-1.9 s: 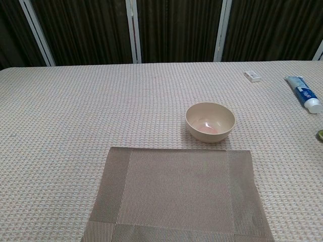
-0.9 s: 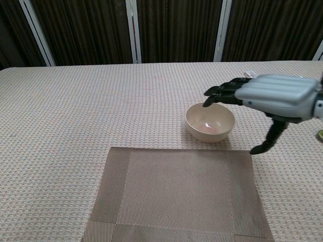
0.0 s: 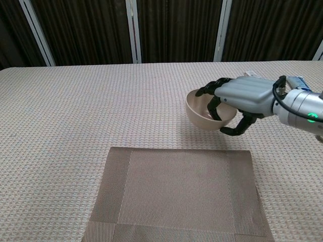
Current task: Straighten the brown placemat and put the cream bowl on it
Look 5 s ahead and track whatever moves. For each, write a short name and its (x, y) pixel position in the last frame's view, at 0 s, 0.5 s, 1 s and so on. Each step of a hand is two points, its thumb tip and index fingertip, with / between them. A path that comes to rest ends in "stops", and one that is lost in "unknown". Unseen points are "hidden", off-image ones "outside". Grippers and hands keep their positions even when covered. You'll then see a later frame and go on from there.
cream bowl: (210, 110) (290, 81) (321, 98) (318, 112) stops
left robot hand: outside outside outside outside outside (53, 241)/(87, 217) (59, 241)/(92, 223) (69, 241)/(96, 233) (79, 241)/(96, 239) (87, 241)/(95, 241) (101, 221)/(107, 222)
right robot hand: (222, 130)/(220, 120) (297, 102)/(297, 91) (322, 118)/(321, 104) (322, 134)/(312, 108) outside outside outside outside outside outside outside

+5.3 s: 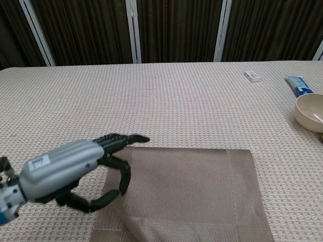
brown placemat: (182, 196) (184, 158) (152, 152) (146, 159) (146, 159) (146, 159) (146, 159) (145, 158) (144, 157) (144, 156) (149, 155)
left robot hand: (117, 192)/(122, 194) (116, 70)/(120, 67) (70, 67)/(72, 54) (42, 84)/(44, 32) outside outside outside outside outside outside outside
right robot hand: outside outside outside outside (313, 179)/(262, 127) (270, 209)/(205, 157) (247, 208)/(188, 161) (235, 203)/(181, 157) (227, 194)/(182, 158) (228, 190)/(205, 171) (239, 182)/(237, 177)

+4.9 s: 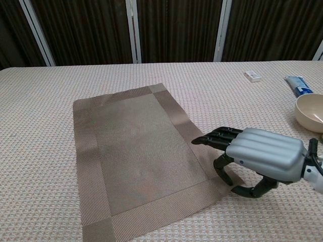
brown placemat: (145, 155) (166, 154) (199, 130) (201, 126) (199, 127) (199, 127) (199, 127) (199, 127) (199, 127) (200, 129) (205, 131)
left robot hand: outside outside outside outside (5, 134)/(35, 76) (35, 135)/(63, 88) (85, 136)/(108, 108) (97, 140)/(116, 118) (103, 138)/(117, 127) (109, 136)/(116, 136) (121, 142)/(126, 142)
right robot hand: (233, 190)/(231, 184) (263, 152)/(261, 147) (275, 78)/(275, 74) (285, 57)/(261, 26) outside outside outside outside outside outside outside

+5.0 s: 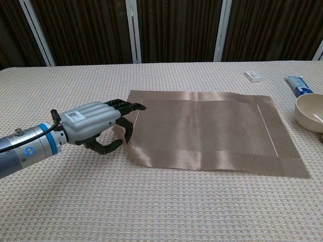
cream bowl: (319, 113) (319, 113) (319, 113) (319, 113) (319, 113) (319, 113) (319, 113) (319, 113) (319, 113) (290, 99) (249, 91)
brown placemat: (205, 131) (201, 149) (182, 163) (165, 170) (155, 174) stops
left robot hand: (121, 142)/(126, 142) (125, 177)/(132, 180) (87, 190)/(93, 196) (53, 191)/(59, 197) (24, 210)/(64, 172) outside outside outside outside outside outside
right robot hand: outside outside outside outside outside outside outside (322, 129)/(305, 100) (318, 131)/(314, 119) (299, 117)/(300, 111) (265, 111)/(265, 104)

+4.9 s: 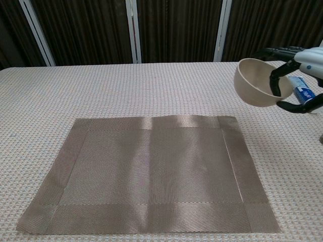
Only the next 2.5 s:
cream bowl: (263, 83) (191, 123) (167, 148) (158, 159) stops
right robot hand: (278, 104)/(278, 96) (213, 141)/(212, 135) (190, 164)/(187, 159) (187, 179)/(176, 169) (219, 160)/(158, 107) outside

